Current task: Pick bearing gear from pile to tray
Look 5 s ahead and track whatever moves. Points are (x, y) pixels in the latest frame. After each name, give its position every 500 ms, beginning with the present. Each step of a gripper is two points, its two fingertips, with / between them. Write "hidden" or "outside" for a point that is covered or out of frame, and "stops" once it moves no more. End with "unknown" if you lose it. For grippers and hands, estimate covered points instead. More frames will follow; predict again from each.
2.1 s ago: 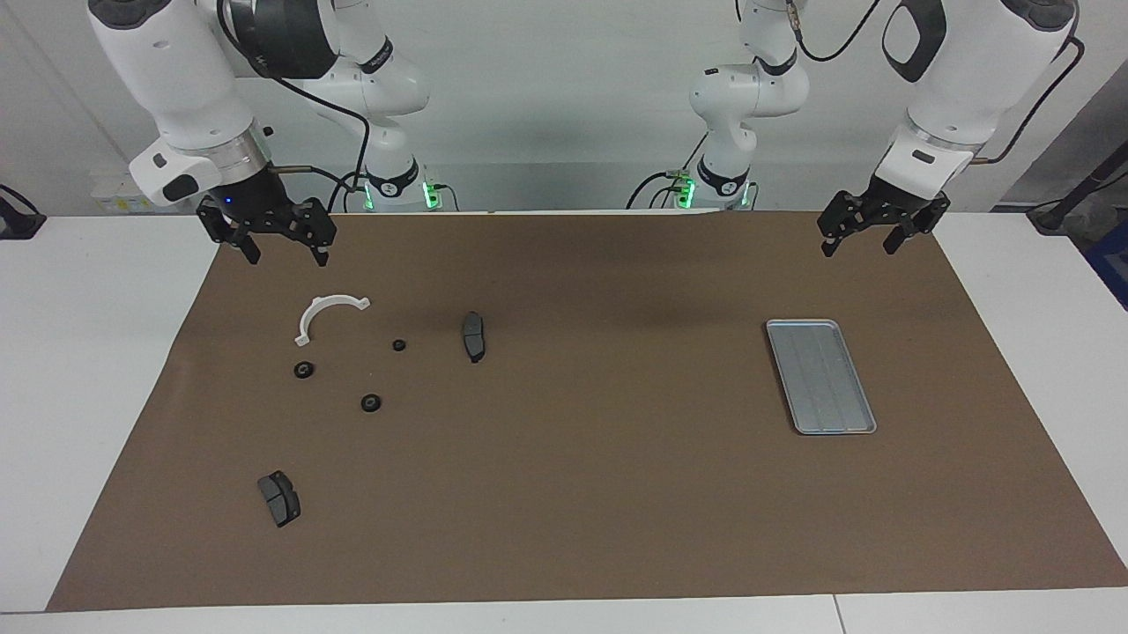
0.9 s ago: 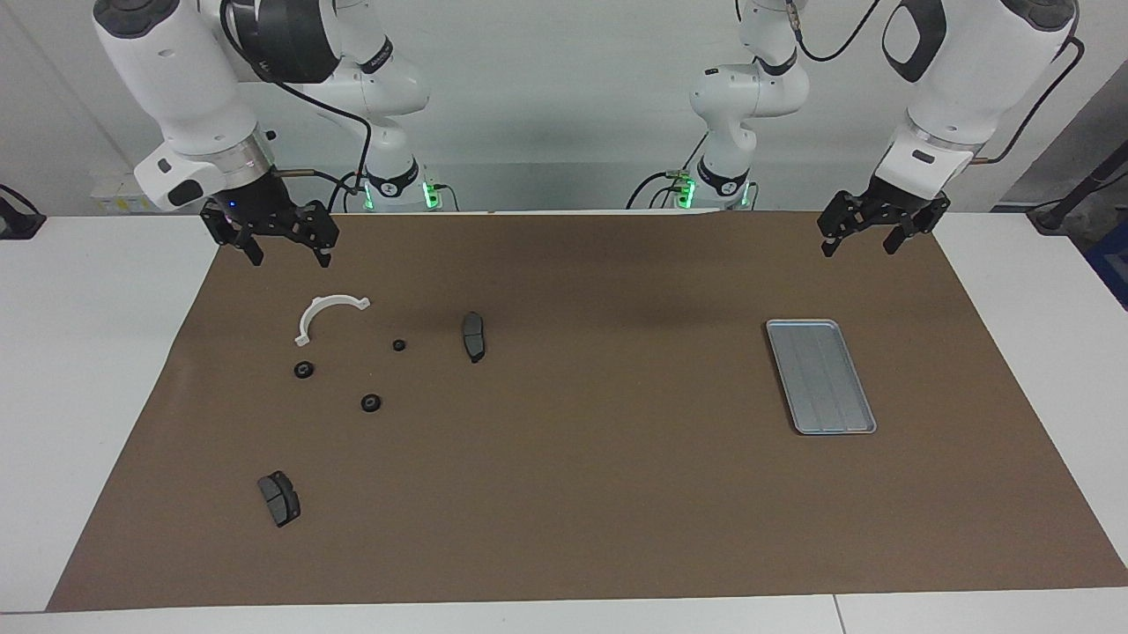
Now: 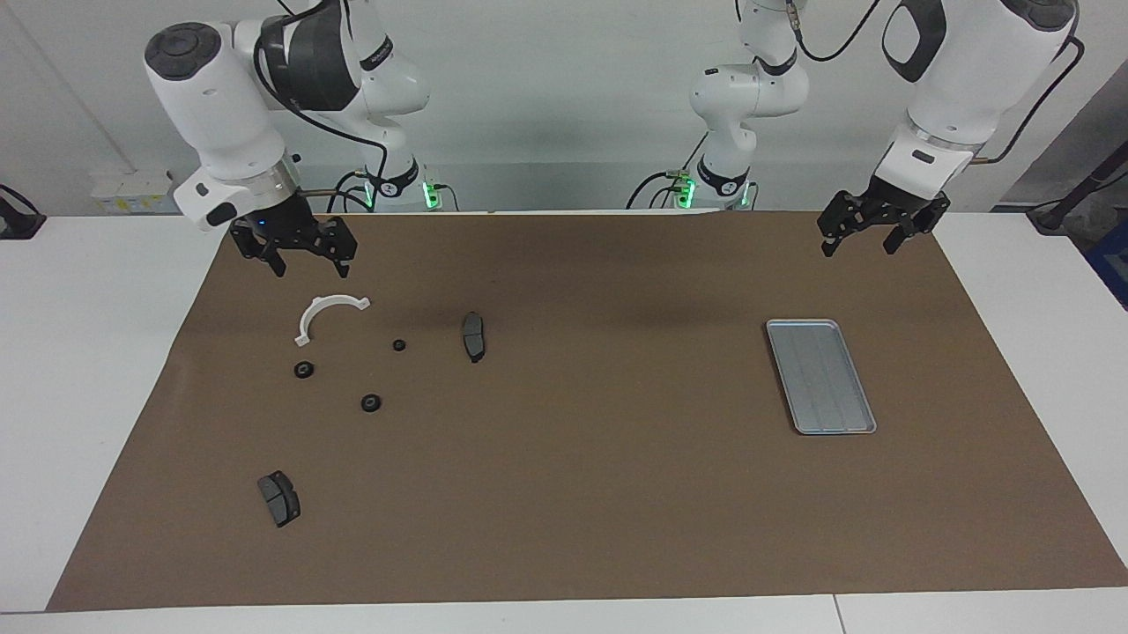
small black bearing gear: (398, 345) (398, 345) (398, 345) (398, 345) (398, 345) (399, 347) (412, 350) (457, 348) (534, 350) (594, 362) (592, 365)
robot's left gripper: (832, 250)/(889, 248) (832, 250)/(889, 248) (832, 250)/(889, 248) (832, 250)/(889, 248) (832, 250)/(889, 248) (832, 250)/(889, 248) (832, 250)/(889, 248) (834, 252)/(891, 250) (837, 254)/(895, 251) (836, 256)/(895, 256) (799, 264)/(855, 259)
robot's right gripper: (307, 286)/(363, 286) (346, 316)/(397, 314) (355, 330)/(404, 328) (364, 340)/(410, 338) (375, 342)/(414, 339) (394, 343)/(404, 342) (409, 349)/(420, 349) (490, 340)/(501, 341) (579, 353)/(590, 355) (583, 352)/(607, 358) (530, 352)/(575, 365)

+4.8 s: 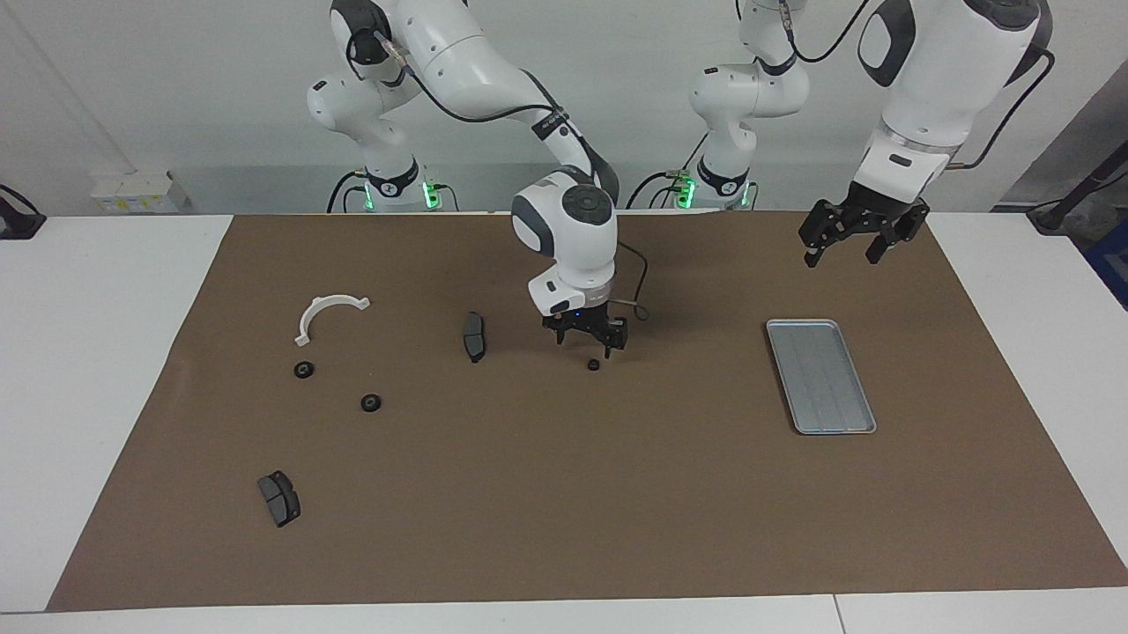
small black bearing gear: (592, 365) (592, 365) (592, 365) (592, 365) (592, 365) (592, 365) (592, 365) (592, 365) (592, 365) (595, 366) (634, 382)
black bearing gear: (370, 403) (370, 403) (370, 403) (370, 403) (370, 404) (370, 405) (371, 408) (370, 411) (398, 400) (446, 385) (492, 372)
robot's left gripper: (817, 261)/(874, 258) (759, 276)/(813, 269) (689, 304)/(742, 299) (638, 314)/(686, 309) (612, 326)/(660, 323) (583, 357)/(630, 352) (571, 361)/(617, 357) (571, 365)/(611, 362) (576, 369)/(605, 367) (583, 369)/(599, 368) (590, 372)/(602, 372)
robot's right gripper: (561, 344)/(604, 357) (458, 374)/(505, 387) (385, 393)/(435, 397) (348, 395)/(398, 392) (349, 395)/(385, 392) (361, 400)/(380, 399) (361, 402)/(381, 400) (363, 405)/(378, 404) (387, 393)/(402, 393) (441, 378)/(456, 377) (488, 362)/(503, 362)

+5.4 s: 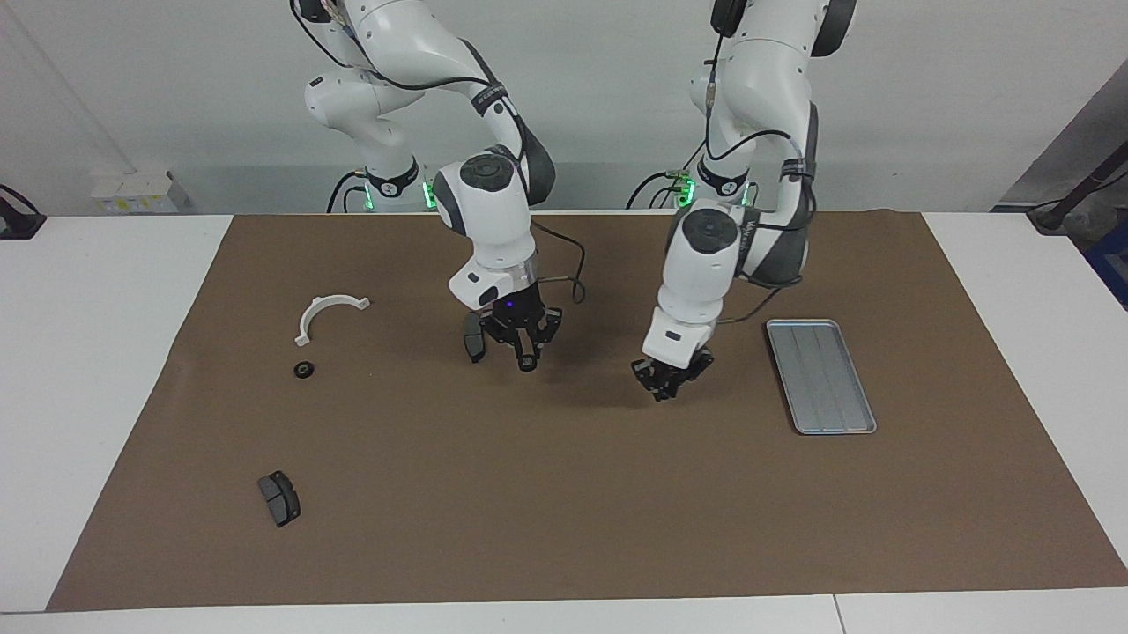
small black bearing gear: (663, 394) (754, 389) (826, 377) stops
black bearing gear: (527, 363) (555, 359) (576, 359) stops
robot's left gripper: (660, 399)/(672, 396) (792, 394)/(805, 391) (825, 378)/(836, 376) (810, 375)/(844, 371) (797, 376)/(845, 369) (663, 366)/(709, 355) (580, 365)/(625, 361) (561, 365)/(607, 364) (559, 363)/(601, 365) (567, 366)/(593, 368) (573, 368)/(590, 369)
robot's right gripper: (524, 356)/(539, 356) (570, 347)/(584, 347) (548, 356)/(588, 359) (443, 362)/(492, 367) (332, 367)/(383, 368) (274, 363)/(324, 361) (277, 372)/(323, 371) (290, 374)/(315, 374) (292, 373)/(317, 372) (296, 373)/(314, 373) (310, 375)/(328, 375)

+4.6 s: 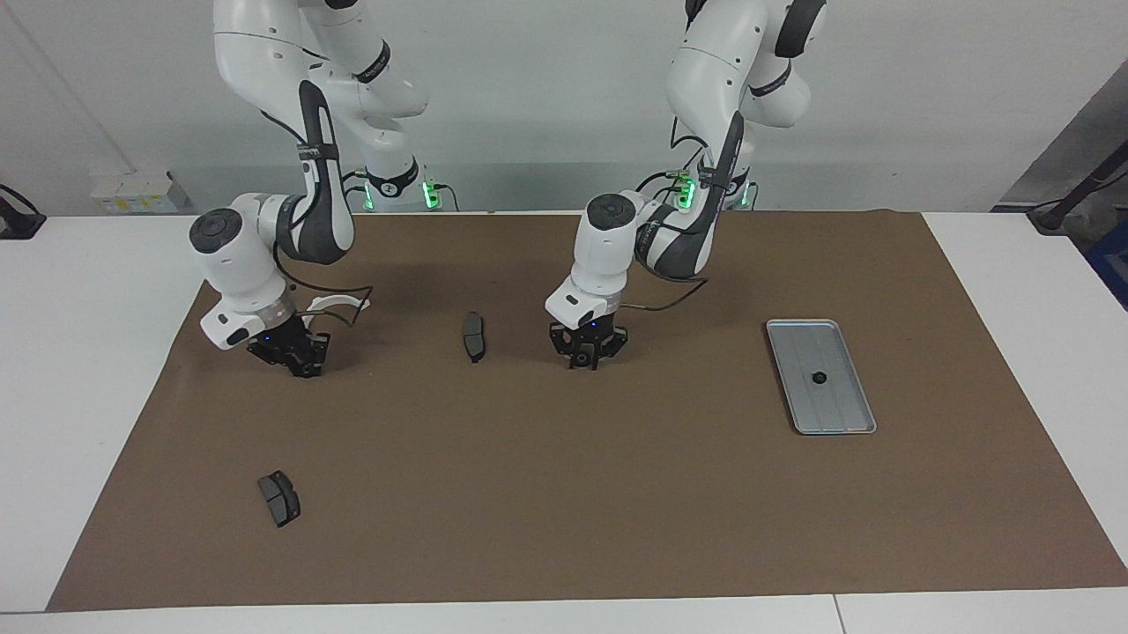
black bearing gear: (582, 359) (586, 361) (658, 377) (750, 380) (820, 365) (824, 351) stops
black bearing gear: (307, 370) (331, 371) (426, 361) (508, 350) (563, 342) (576, 347) stops
robot's left gripper: (569, 367)/(592, 368) (574, 369)/(591, 370) (630, 387)/(647, 385) (752, 387)/(770, 385) (827, 362)/(845, 364) (813, 350)/(835, 354) (827, 353)/(878, 360) (848, 362)/(901, 368) (828, 370)/(879, 372) (690, 364)/(738, 361) (604, 350)/(650, 347)
robot's right gripper: (297, 373)/(315, 373) (321, 374)/(339, 375) (413, 366)/(430, 368) (506, 351)/(523, 354) (569, 349)/(586, 351) (548, 350)/(593, 357) (462, 337)/(511, 343) (333, 304)/(389, 308) (246, 266)/(308, 271) (250, 249)/(311, 254) (254, 252)/(315, 255)

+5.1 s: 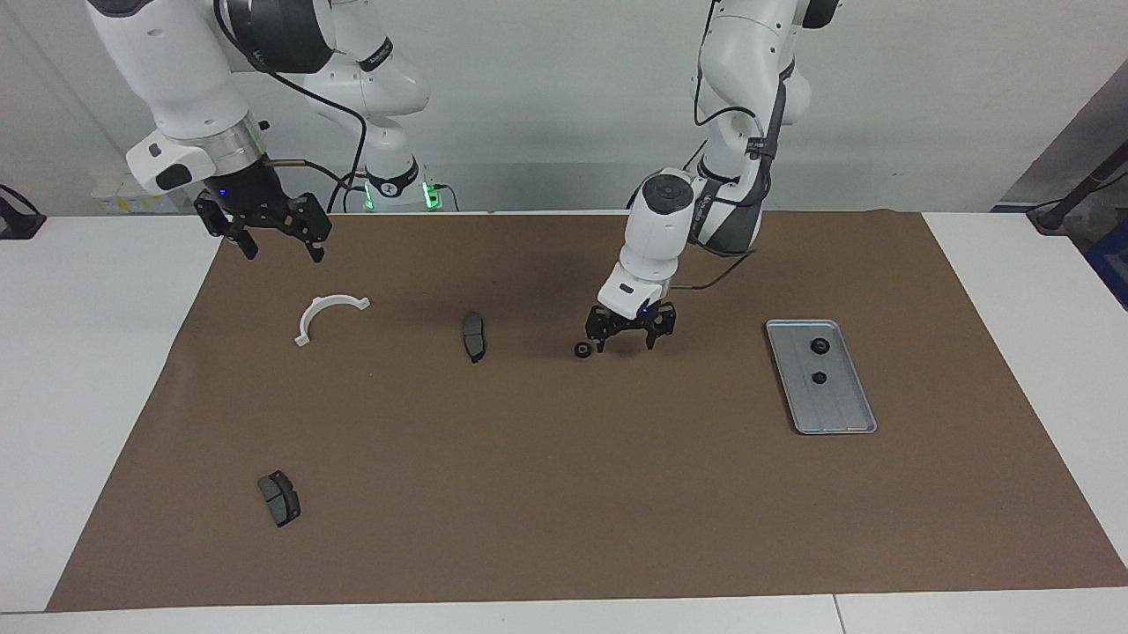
black bearing gear: (582, 349) (582, 349) (582, 349) (582, 349) (582, 349) (583, 349) (585, 349) (613, 356) (682, 372) (761, 371) (817, 368)
robot's left gripper: (600, 351)/(646, 348) (583, 350)/(629, 350) (565, 355)/(610, 357) (564, 358)/(603, 359) (569, 360)/(597, 361) (570, 359)/(595, 360) (574, 355)/(591, 356) (590, 358)/(608, 357) (703, 382)/(722, 380) (806, 370)/(824, 371) (803, 373)/(826, 376)

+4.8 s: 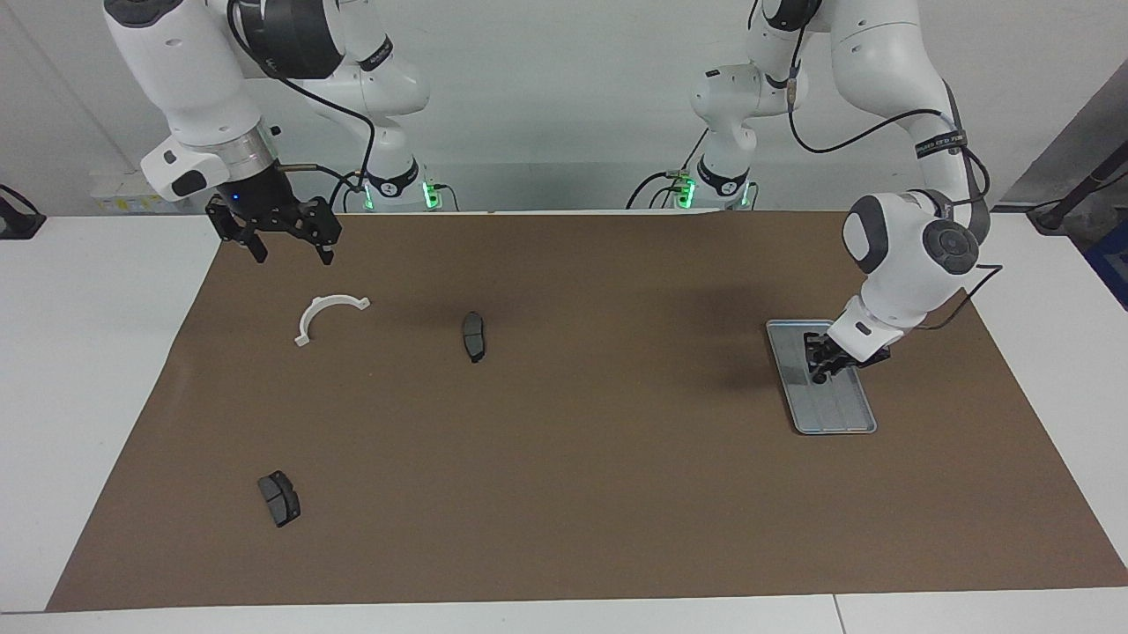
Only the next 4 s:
robot's left gripper: (811, 374)/(829, 376) (792, 367)/(837, 372) (788, 359)/(837, 362) (801, 342)/(852, 343) (811, 320)/(866, 321) (815, 315)/(871, 315) (815, 315)/(871, 316) (818, 318)/(874, 318) (827, 302)/(884, 302)

